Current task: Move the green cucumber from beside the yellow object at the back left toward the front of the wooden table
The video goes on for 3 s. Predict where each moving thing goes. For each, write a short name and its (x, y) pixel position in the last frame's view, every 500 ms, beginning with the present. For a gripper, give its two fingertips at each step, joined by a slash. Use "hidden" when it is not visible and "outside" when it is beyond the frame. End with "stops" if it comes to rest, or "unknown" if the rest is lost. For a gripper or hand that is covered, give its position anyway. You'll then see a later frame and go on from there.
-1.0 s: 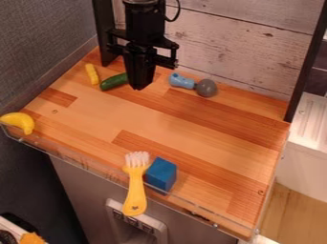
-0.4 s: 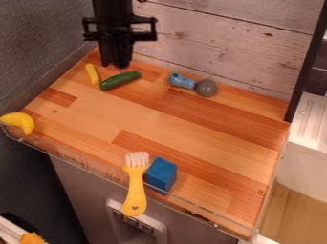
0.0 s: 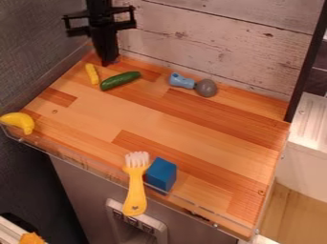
green cucumber: (120, 80) (122, 80) (123, 80) (124, 80) (124, 88) (124, 98) (124, 104)
black robot gripper: (108, 63)/(113, 62) (106, 68)/(119, 66) (105, 74)/(125, 71) (103, 79)/(131, 75) (106, 82)/(127, 80) (109, 85)/(120, 84) (110, 86)/(115, 86)

